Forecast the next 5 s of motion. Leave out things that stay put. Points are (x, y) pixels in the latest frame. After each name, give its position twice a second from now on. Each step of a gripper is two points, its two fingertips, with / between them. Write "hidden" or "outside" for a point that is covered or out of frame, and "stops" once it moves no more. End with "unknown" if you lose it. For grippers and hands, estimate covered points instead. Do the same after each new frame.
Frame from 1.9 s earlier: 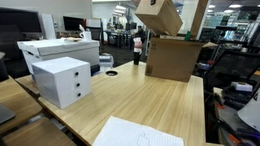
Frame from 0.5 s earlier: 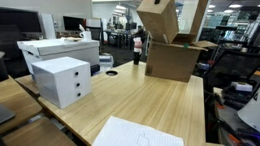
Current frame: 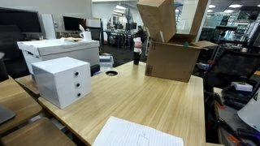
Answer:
gripper: (157, 1)/outside outside outside outside outside outside outside outside (156, 4)/(156, 2) (157, 2)/(157, 0) (160, 1)/outside

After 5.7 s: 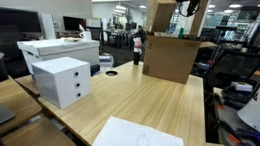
small cardboard box with lid flap: (159, 19) (159, 18) (159, 18) (160, 18) (160, 17) (161, 16) (161, 15) (161, 14) (161, 13) stops
gripper: (164, 0)/outside (164, 1)/outside outside outside outside outside outside outside outside outside outside

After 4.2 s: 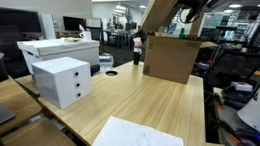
small cardboard box with lid flap: (161, 12) (162, 11) (162, 11) (162, 11) (160, 11) (150, 6) (135, 5) (130, 14) (137, 24) (147, 36) (157, 48)
gripper: outside outside outside outside outside outside outside outside (141, 19)/(142, 17) (153, 37)/(153, 37) (166, 50)/(166, 50)

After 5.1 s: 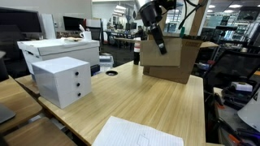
small cardboard box with lid flap: (160, 52) (150, 60) (152, 63) (156, 69) (159, 73) (158, 77) (157, 82) (154, 87) (151, 91) stops
gripper: (165, 53)/(165, 53) (152, 61)/(152, 61) (149, 65)/(149, 66) (150, 73)/(149, 73) (155, 78)/(154, 79) (152, 83)/(151, 84) (153, 90)/(151, 92) (150, 93)/(149, 95) (148, 92)/(146, 95) (149, 83)/(143, 89) (151, 57)/(147, 60)

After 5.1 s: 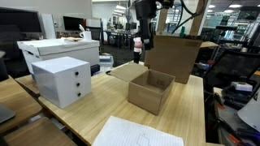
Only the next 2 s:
gripper: (152, 48)/(148, 50) (160, 26)/(159, 23) (168, 16)/(170, 12) (171, 15)/(174, 11) (171, 15)/(174, 11)

